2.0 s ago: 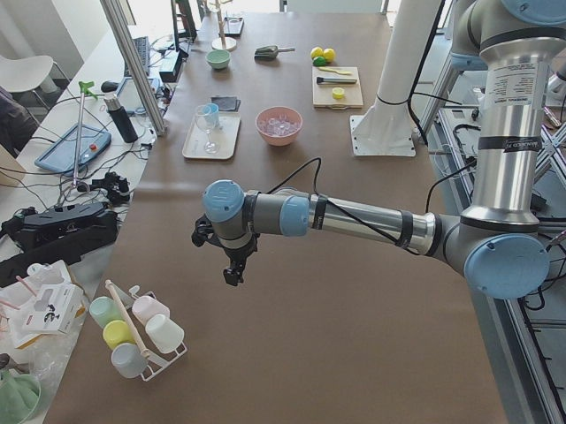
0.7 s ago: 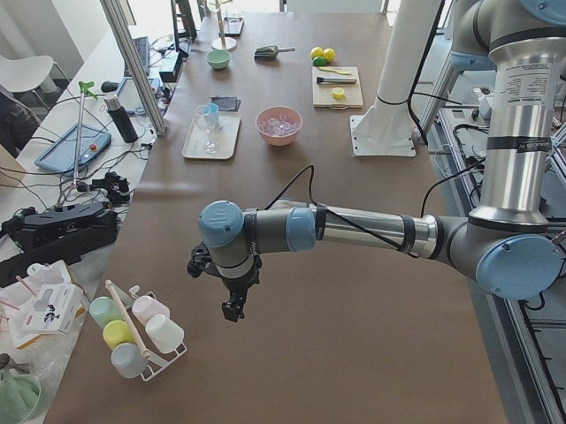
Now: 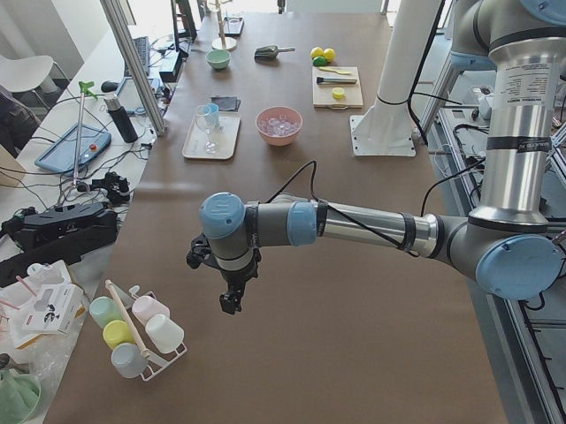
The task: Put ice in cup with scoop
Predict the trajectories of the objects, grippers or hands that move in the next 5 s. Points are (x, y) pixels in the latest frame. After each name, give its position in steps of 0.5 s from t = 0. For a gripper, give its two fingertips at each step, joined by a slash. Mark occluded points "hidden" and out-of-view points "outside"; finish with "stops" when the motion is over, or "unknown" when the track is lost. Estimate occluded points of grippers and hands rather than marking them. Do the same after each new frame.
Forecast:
robot's left gripper: (238, 309)/(253, 278) (221, 277)/(241, 250) (229, 220)/(252, 204) (248, 185)/(272, 177) (259, 168)/(281, 165) (258, 166)/(280, 165) (264, 155)/(285, 156) (268, 152)/(288, 154) (269, 151)/(289, 151) stops
robot's right gripper: (282, 17)/(285, 11) (279, 30)/(283, 23) (278, 42)/(284, 36) (283, 53)/(288, 46) (287, 55)/(291, 48) (288, 59)/(292, 52) (292, 59)/(293, 55) (297, 57)/(297, 55) (295, 50)/(295, 48) (290, 44)/(288, 42) (285, 39)/(282, 37)

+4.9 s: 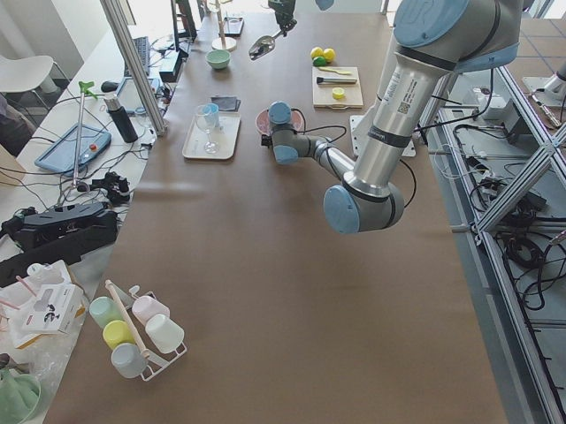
metal scoop: (264, 45) (264, 55) (264, 64) (269, 74) (272, 81) (273, 86) (273, 91) (274, 96) (275, 100) (276, 104) (275, 107)
robot's right gripper: (286, 40)/(283, 38) (280, 43)/(276, 41) (279, 50)/(274, 49) (281, 55)/(277, 54) (284, 56)/(279, 55) (283, 61)/(279, 61) (283, 68)/(278, 67) (286, 59)/(282, 58) (287, 66)/(282, 65) (287, 76)/(283, 75) (286, 84)/(282, 82)

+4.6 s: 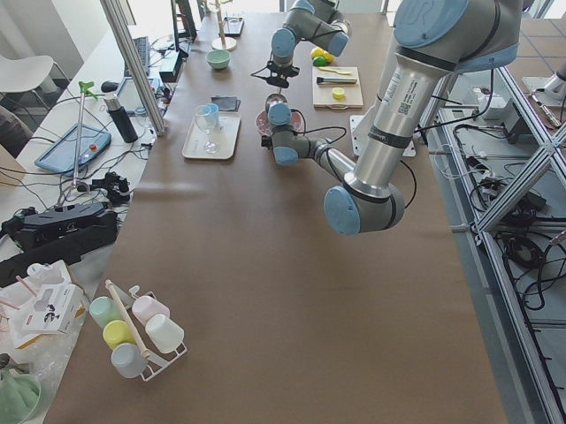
metal scoop: (276, 105) (275, 108) (273, 111) (272, 114) (272, 115) (272, 116) (273, 114) (275, 110) (278, 103) (275, 94) (256, 76)
clear ice cube: hidden hidden hidden (264, 132) (262, 131) (260, 131) (247, 148) (241, 156) stops
robot's right gripper: (287, 78)/(282, 77) (286, 84)/(282, 83) (284, 89)/(280, 88) (281, 96)/(277, 94) (280, 101)/(276, 99) (279, 105)/(275, 103) (278, 110)/(274, 108) (284, 115)/(280, 113) (291, 105)/(287, 104) (289, 89)/(285, 88) (279, 70)/(275, 69)

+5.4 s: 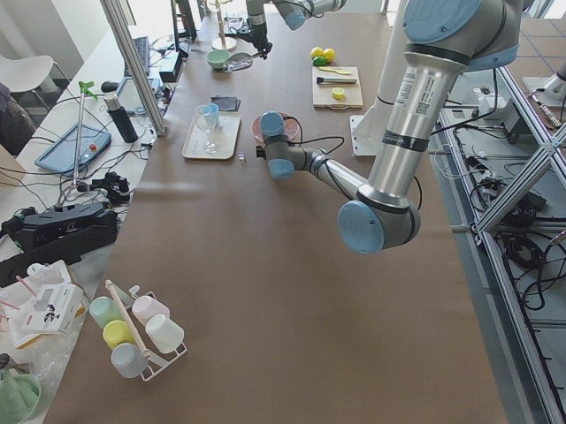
metal scoop: (241, 62) (228, 66) (216, 70) (218, 76) (220, 80) (219, 81) (218, 83) (220, 83) (221, 83) (221, 82) (223, 74)
robot's left gripper: (266, 158)/(287, 156) (262, 154)/(284, 150) (251, 170)/(273, 162) (249, 184)/(267, 170) (217, 232)/(231, 207) (217, 292)/(224, 260) (221, 321)/(226, 288) (227, 321)/(232, 289) (228, 322)/(233, 291) (232, 311)/(237, 281) (253, 302)/(260, 271)
robot's right gripper: (267, 62)/(264, 61) (249, 63)/(246, 61) (243, 65)/(240, 64) (246, 68)/(243, 67) (248, 68)/(245, 66) (246, 66)/(243, 64) (244, 66)/(240, 65) (245, 66)/(241, 64) (245, 63)/(241, 61) stops

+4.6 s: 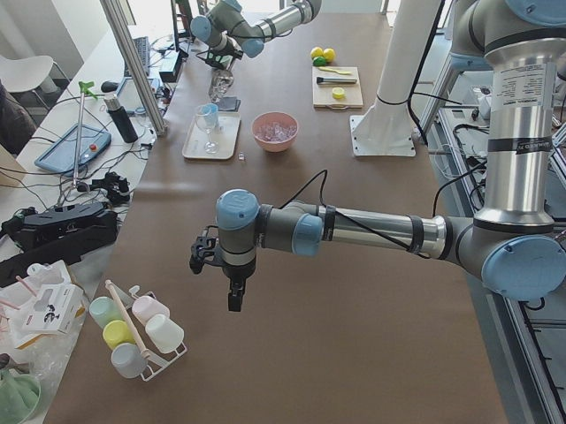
metal scoop: (221, 82) (223, 72) (225, 61) (229, 50) (250, 27) (259, 30) (265, 40) (268, 47) stops
robot's left gripper: (237, 308)/(243, 277) (254, 302)/(261, 271) (250, 313)/(258, 281) (244, 321)/(253, 288) (243, 321)/(252, 288) (244, 320)/(252, 288) (242, 319)/(251, 286) stops
robot's right gripper: (243, 61)/(240, 59) (243, 61)/(239, 59) (243, 59)/(239, 57) (255, 35)/(251, 34) (281, 30)/(280, 28) (291, 41)/(291, 39) (293, 48)/(293, 46) (291, 43)/(292, 38) (285, 13)/(287, 6) (289, 5)/outside (290, 4)/outside

